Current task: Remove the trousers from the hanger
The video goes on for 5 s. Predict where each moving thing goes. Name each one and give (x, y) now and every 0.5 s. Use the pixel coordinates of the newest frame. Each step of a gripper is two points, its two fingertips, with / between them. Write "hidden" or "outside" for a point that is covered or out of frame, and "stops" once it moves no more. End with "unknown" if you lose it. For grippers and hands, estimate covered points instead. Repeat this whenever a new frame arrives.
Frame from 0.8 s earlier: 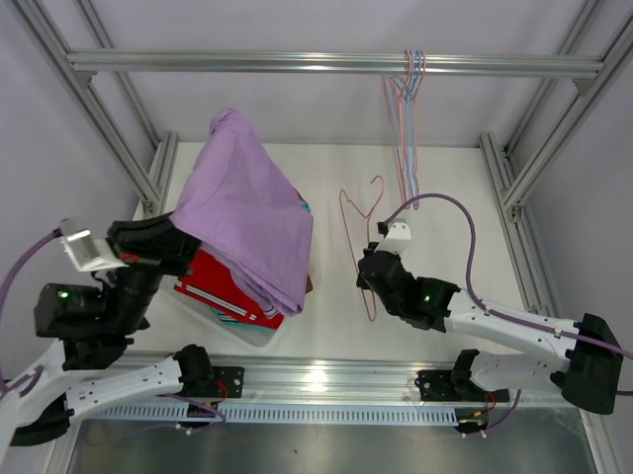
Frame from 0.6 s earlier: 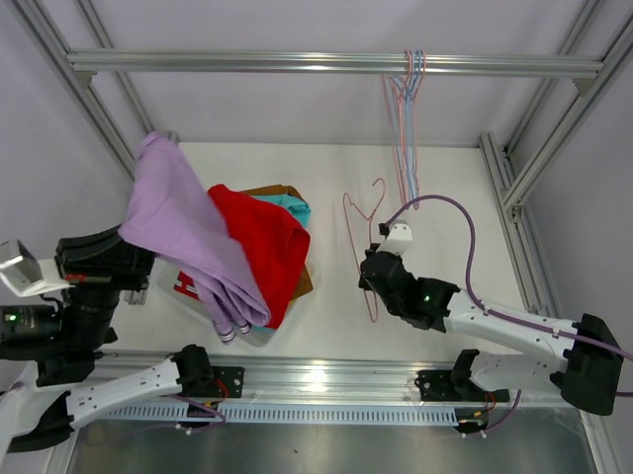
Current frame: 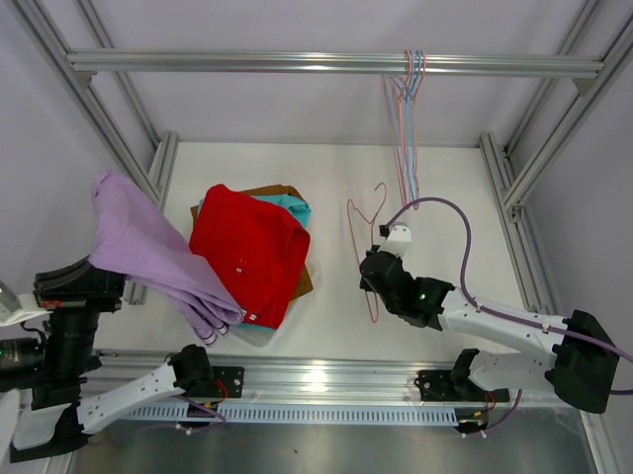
purple trousers: (158, 255) (185, 265) (205, 269) (227, 264) (240, 255) (245, 256) stops
pink wire hanger: (366, 249) (365, 251) (364, 256) (368, 257) (371, 261) (355, 247) (358, 191) (375, 143) (388, 130) (396, 133) (407, 133)
robot's left gripper: (122, 234)/(122, 234) (169, 237)/(169, 237) (212, 233)/(212, 233) (248, 216)/(248, 216) (273, 204)/(303, 213) (233, 190)/(271, 198) (202, 189)/(241, 187) (201, 191)/(240, 188) (201, 191)/(240, 188) (203, 191)/(242, 188) (208, 191)/(246, 190)
robot's right gripper: (365, 266)/(365, 266) (364, 267)/(364, 267) (362, 272)/(362, 272) (367, 274)/(367, 274) (369, 279)/(369, 279) (358, 269)/(358, 269) (355, 210)/(355, 210) (383, 155)/(383, 155) (388, 141)/(388, 141) (392, 154)/(392, 154) (402, 153)/(402, 153)

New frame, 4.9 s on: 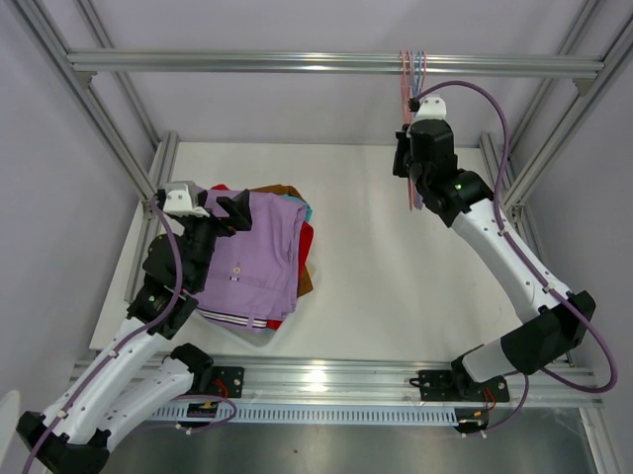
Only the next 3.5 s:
robot's left gripper: (207, 191)/(246, 189) (209, 191)/(248, 190) (212, 192)/(250, 191) (214, 194)/(252, 193) (201, 195)/(240, 197) (211, 221)/(248, 228) (203, 222)/(241, 227) (187, 222)/(225, 225)
robot's right gripper: (401, 153)/(401, 153) (401, 154)/(401, 154) (403, 164)/(410, 165) (420, 187)/(431, 187) (417, 225)/(432, 223) (428, 250)/(444, 249) (431, 251)/(455, 252) (441, 249)/(479, 257)

